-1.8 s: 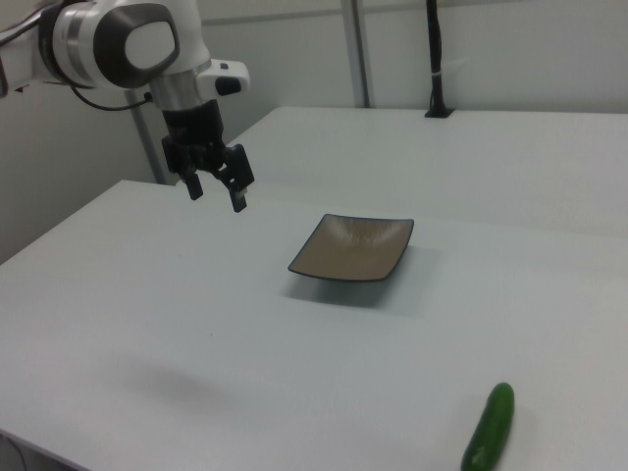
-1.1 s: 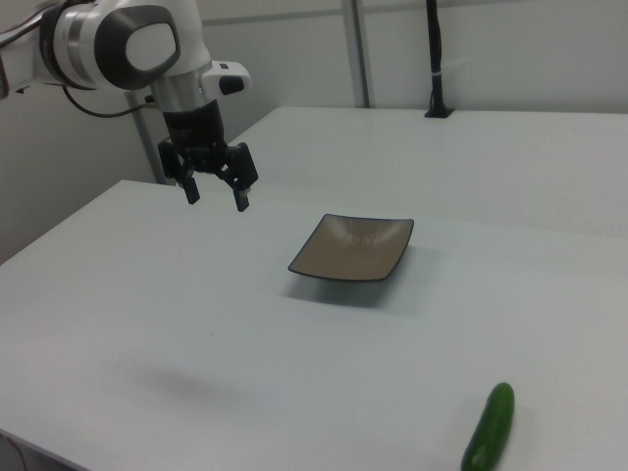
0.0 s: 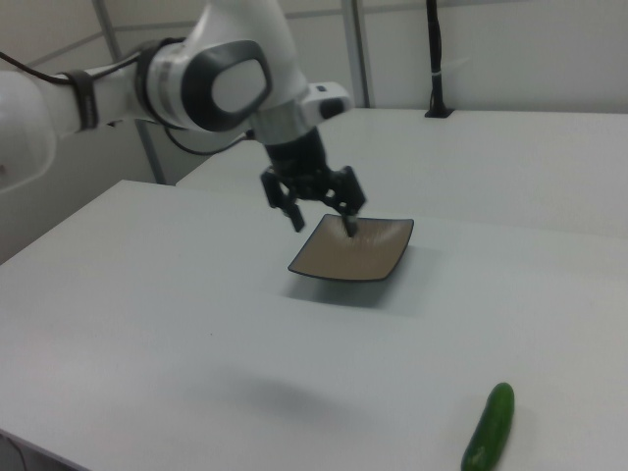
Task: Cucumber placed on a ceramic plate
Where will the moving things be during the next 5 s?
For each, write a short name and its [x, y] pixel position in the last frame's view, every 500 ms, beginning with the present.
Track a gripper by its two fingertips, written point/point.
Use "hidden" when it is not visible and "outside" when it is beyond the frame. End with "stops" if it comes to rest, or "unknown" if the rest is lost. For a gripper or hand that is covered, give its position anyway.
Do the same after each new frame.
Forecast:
green cucumber: [490, 431] [490, 431] [490, 431] [490, 431] [490, 431] [489, 427] [488, 423] [486, 417] [428, 340] [379, 279] [346, 242]
gripper: [354, 234]/[306, 230] [444, 281]/[389, 276] [487, 348]/[427, 338] [500, 402]/[441, 389] [514, 431]/[454, 421] [517, 452]/[460, 442] [503, 455]/[476, 450] [503, 442]/[476, 437] [451, 366]/[424, 363] [378, 289]/[353, 286] [316, 252]/[294, 247]

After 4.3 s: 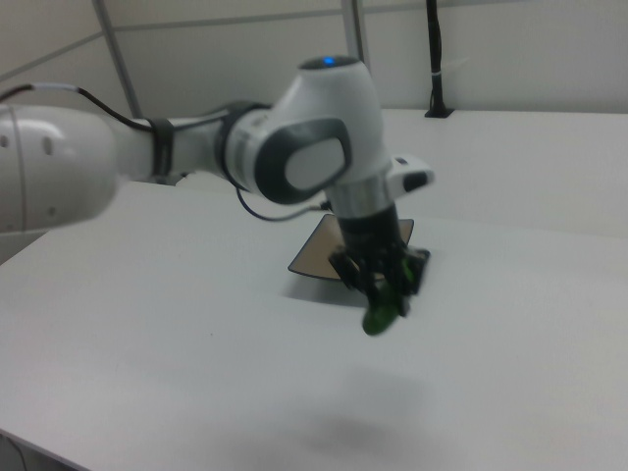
green cucumber: [392, 294] [359, 257] [326, 219] [317, 198] [344, 201] [356, 219] [362, 234] [363, 238] [364, 243] stops
gripper: [406, 314]/[381, 312] [335, 263]/[311, 258] [294, 234]/[273, 226] [330, 212]/[310, 206] [355, 217]/[337, 213] [369, 234]/[352, 230] [368, 249]/[349, 244] [373, 246]/[341, 238] [369, 207]/[330, 200] [327, 181]/[283, 171] [271, 191]/[225, 178]

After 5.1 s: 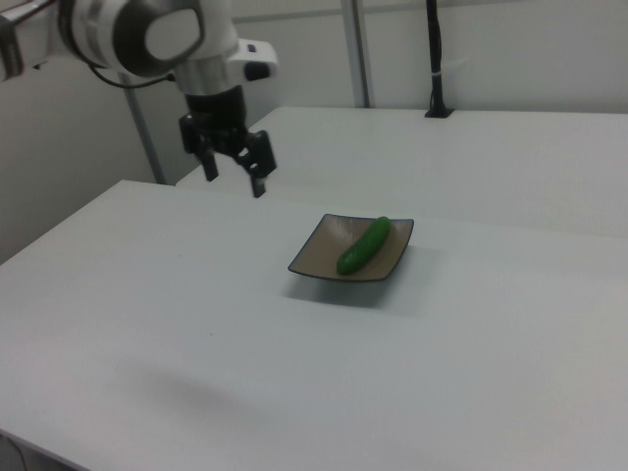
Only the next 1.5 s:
gripper: [256, 196]/[214, 181] [213, 207]/[173, 195] [238, 208]/[194, 199] [244, 202]/[201, 195]

